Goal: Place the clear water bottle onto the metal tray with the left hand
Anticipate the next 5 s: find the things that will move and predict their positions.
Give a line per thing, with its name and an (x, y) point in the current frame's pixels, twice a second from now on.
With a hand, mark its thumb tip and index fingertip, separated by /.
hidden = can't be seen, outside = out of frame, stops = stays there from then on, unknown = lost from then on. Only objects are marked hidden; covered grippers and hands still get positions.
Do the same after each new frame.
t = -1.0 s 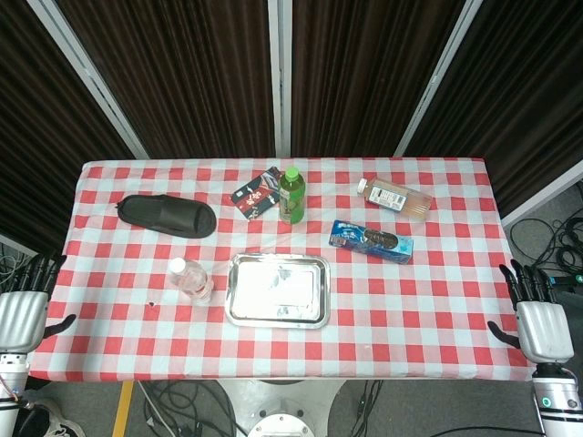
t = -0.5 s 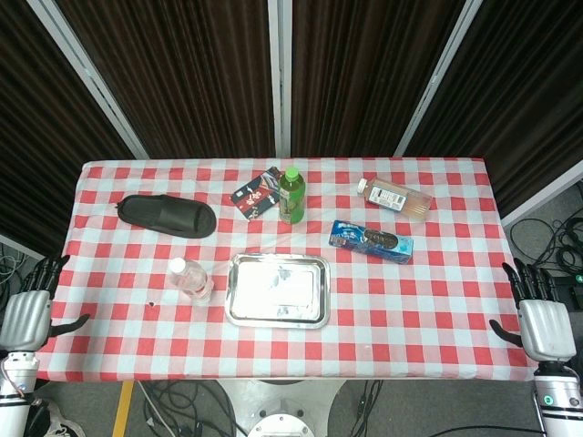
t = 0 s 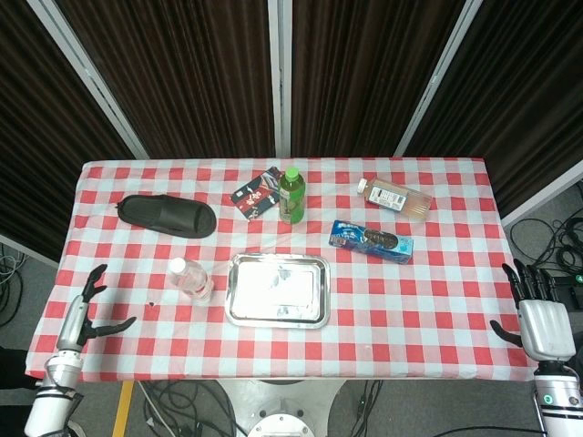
clear water bottle: (192, 280) (192, 280) (192, 280) (194, 280) (193, 274) (209, 272) (229, 266) (214, 262) (219, 249) (234, 257) (222, 250)
left robot hand: (136, 318)/(106, 265) (169, 300)/(138, 247) (199, 294)/(172, 240) (215, 290)/(198, 244) (216, 278)/(197, 247) (231, 276)/(214, 250) (250, 272)/(235, 244) (236, 266)/(221, 240) (244, 256)/(228, 226) (256, 265)/(243, 236) (245, 258)/(230, 228)
right robot hand: (491, 320)/(504, 264) (492, 320)/(504, 264) (495, 320)/(507, 263) (496, 319)/(509, 262) (497, 319)/(511, 262) (499, 317)/(514, 261) (501, 315)/(519, 258) (501, 316)/(518, 258) (499, 317)/(515, 261) stops

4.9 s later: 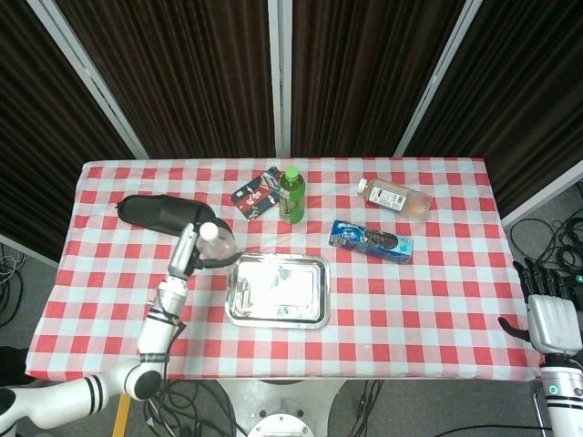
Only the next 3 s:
clear water bottle: (219, 246) (237, 267) (249, 283) (255, 288) (260, 288) stops
left robot hand: (241, 253)/(226, 224) (261, 276)/(247, 245) (270, 290)/(257, 259) (274, 295)/(268, 263) (277, 295)/(273, 247) (276, 271)/(269, 210) (203, 228)/(215, 172)

